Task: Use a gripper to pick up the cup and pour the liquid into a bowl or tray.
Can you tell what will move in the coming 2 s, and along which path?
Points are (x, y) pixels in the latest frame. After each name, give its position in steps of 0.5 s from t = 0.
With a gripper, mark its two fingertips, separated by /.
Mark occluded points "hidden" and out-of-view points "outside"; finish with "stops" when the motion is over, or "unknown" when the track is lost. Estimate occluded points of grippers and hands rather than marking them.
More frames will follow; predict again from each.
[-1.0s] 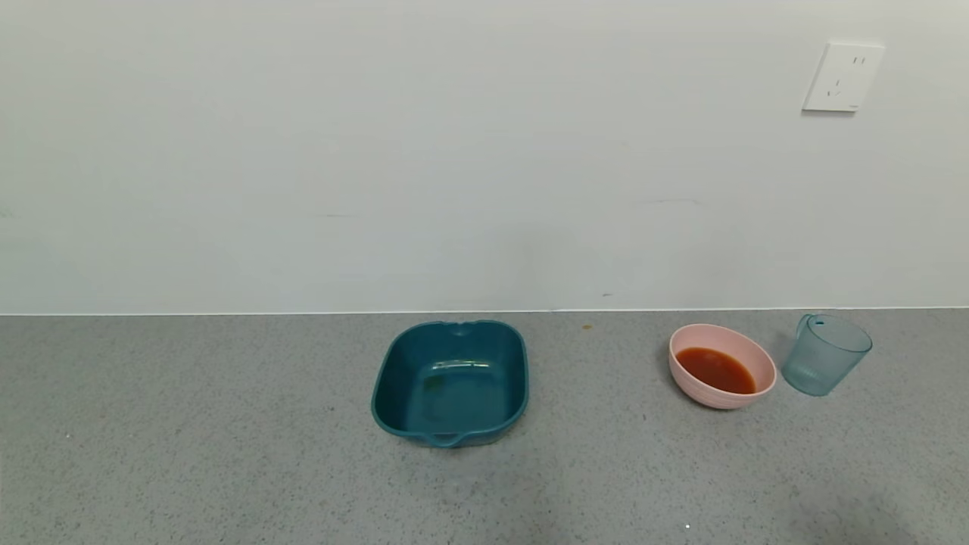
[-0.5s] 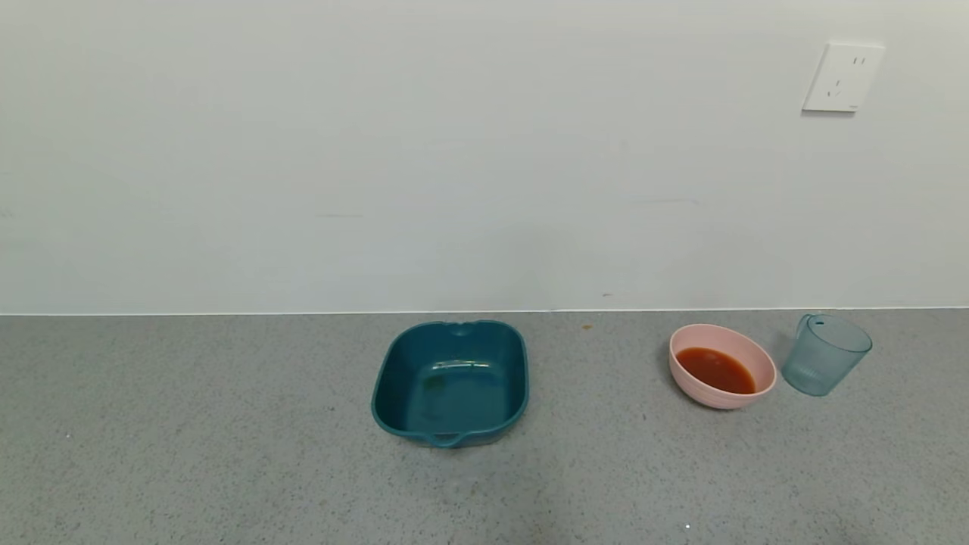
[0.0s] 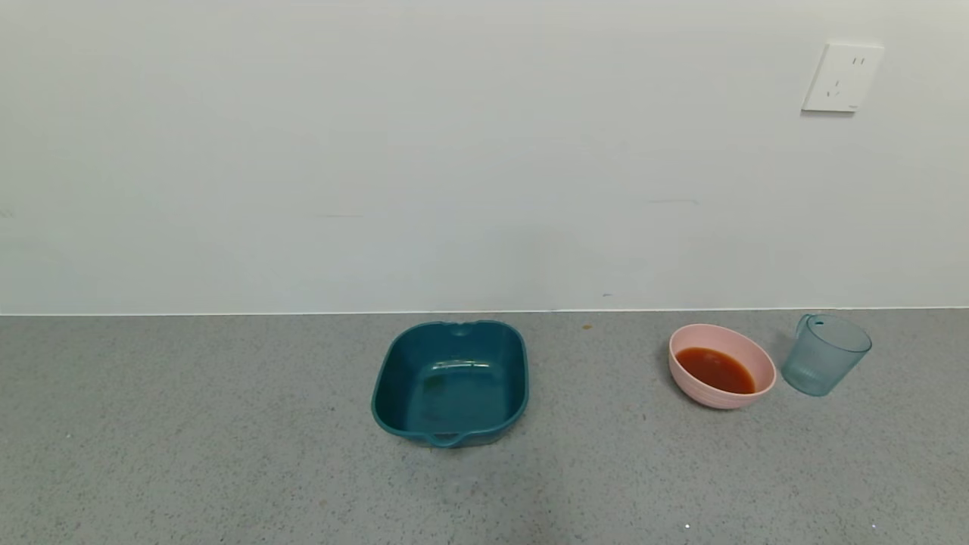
robot's right gripper: outside outside outside outside/(928, 455) outside

